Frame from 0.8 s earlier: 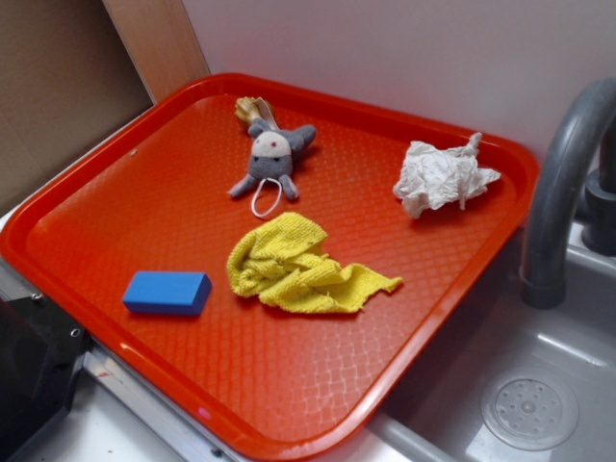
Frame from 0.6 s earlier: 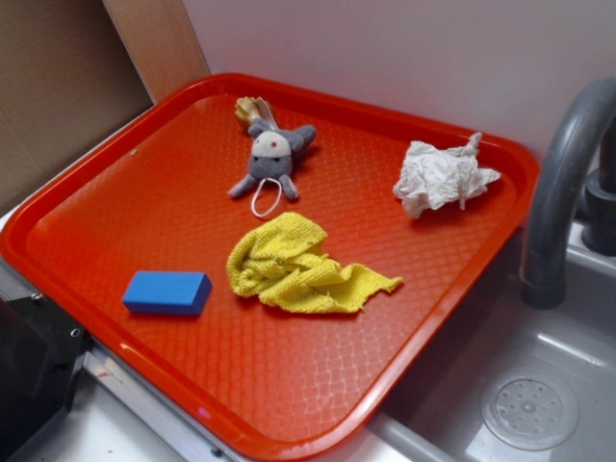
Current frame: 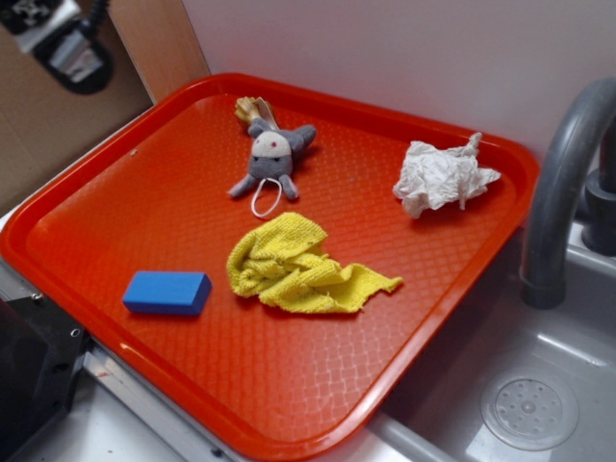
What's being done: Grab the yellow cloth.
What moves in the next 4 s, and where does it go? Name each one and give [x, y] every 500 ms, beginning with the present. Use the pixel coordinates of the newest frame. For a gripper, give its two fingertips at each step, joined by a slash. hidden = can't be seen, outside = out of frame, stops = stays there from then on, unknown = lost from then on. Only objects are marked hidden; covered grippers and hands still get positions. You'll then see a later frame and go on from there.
yellow cloth: [300, 270] [300, 270] [300, 270] [300, 270] [300, 270] [302, 272] [271, 261] [132, 201] [62, 154]
robot's right gripper: [75, 10]/[101, 57] [246, 159]/[219, 249] [201, 209]/[170, 271] [216, 197]/[188, 259] [234, 213]/[207, 274] [297, 254]/[280, 312] [260, 239]/[251, 272] [82, 155]/[76, 170] outside

